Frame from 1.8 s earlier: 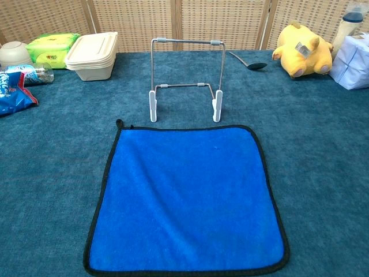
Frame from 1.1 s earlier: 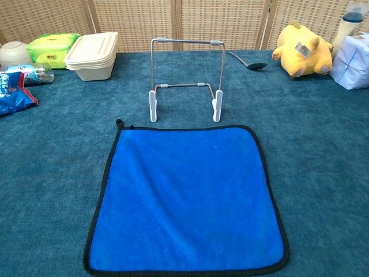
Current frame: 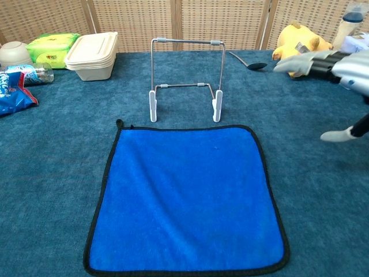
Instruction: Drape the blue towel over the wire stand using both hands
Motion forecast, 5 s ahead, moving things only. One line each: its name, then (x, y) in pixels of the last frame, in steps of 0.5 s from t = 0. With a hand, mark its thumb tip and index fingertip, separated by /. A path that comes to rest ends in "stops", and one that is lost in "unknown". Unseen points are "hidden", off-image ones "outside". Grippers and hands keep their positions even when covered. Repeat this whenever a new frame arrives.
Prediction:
blue towel: (187, 201) (187, 201) (187, 201) (187, 201) (186, 201) (182, 201) (179, 200) stops
left robot hand: outside outside outside outside outside outside outside outside outside (45, 155)/(82, 115) (71, 173)/(105, 137)
right robot hand: (321, 137)/(274, 70) (295, 168)/(242, 111) (286, 179)/(230, 129) (276, 182)/(219, 135) (263, 180)/(205, 136) (245, 175)/(193, 139) (236, 167)/(209, 158) (235, 163)/(222, 167) (236, 161)/(223, 164) stops

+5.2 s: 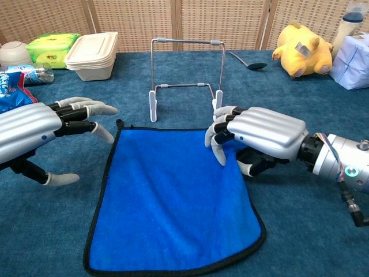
blue towel: (176, 199) (176, 199) (176, 198) (177, 197) (179, 195) (182, 193) (186, 191) (187, 190) (186, 189) (183, 185) (180, 159)
left robot hand: (79, 177)/(112, 142) (90, 179)/(123, 147) (100, 183)/(133, 152) (108, 182)/(141, 153) (119, 177)/(146, 154) (129, 171)/(153, 156) (138, 163)/(156, 158) (139, 158)/(145, 161) (138, 154)/(144, 158) (125, 141)/(133, 145) (110, 114)/(120, 117)
right robot hand: (236, 162)/(224, 165) (238, 160)/(225, 164) (239, 160)/(227, 163) (240, 158)/(228, 161) (242, 157)/(230, 160) (244, 154)/(233, 157) (245, 151)/(234, 154) (246, 149)/(235, 152) (246, 149)/(235, 152) (247, 142)/(235, 144) (250, 114)/(237, 111)

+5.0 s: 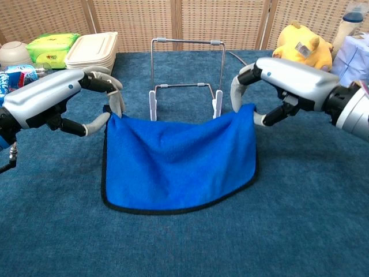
blue towel: (180, 159) (180, 104) (179, 57) (181, 23) (184, 15) (185, 24) (184, 34) (181, 38) (180, 40) (180, 45) (180, 51)
left robot hand: (110, 114)/(120, 117) (98, 58)/(111, 61) (94, 14)/(109, 15) outside outside outside (117, 0)/(128, 0) (117, 0)/(127, 0) (116, 0)/(126, 0) (117, 2)/(126, 0) (114, 8)/(121, 6)
right robot hand: (250, 114)/(237, 111) (255, 57)/(242, 52) outside outside outside outside outside outside (237, 0)/(226, 0) (239, 4)/(228, 0) (242, 13)/(232, 9)

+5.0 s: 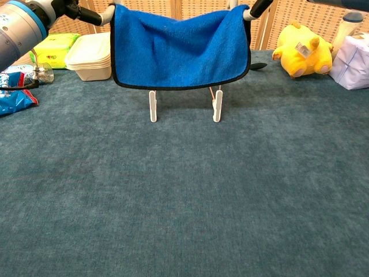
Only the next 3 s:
blue towel: (180, 51) (197, 66) (191, 72) stops
left robot hand: (114, 8)/(121, 6) (115, 26)/(104, 0) (107, 19)/(97, 0) (77, 12)/(66, 0) outside outside outside
right robot hand: (242, 13)/(232, 9) (252, 29)/(233, 16) (266, 42)/(240, 10) (304, 39)/(280, 0) (351, 39)/(332, 0) outside outside

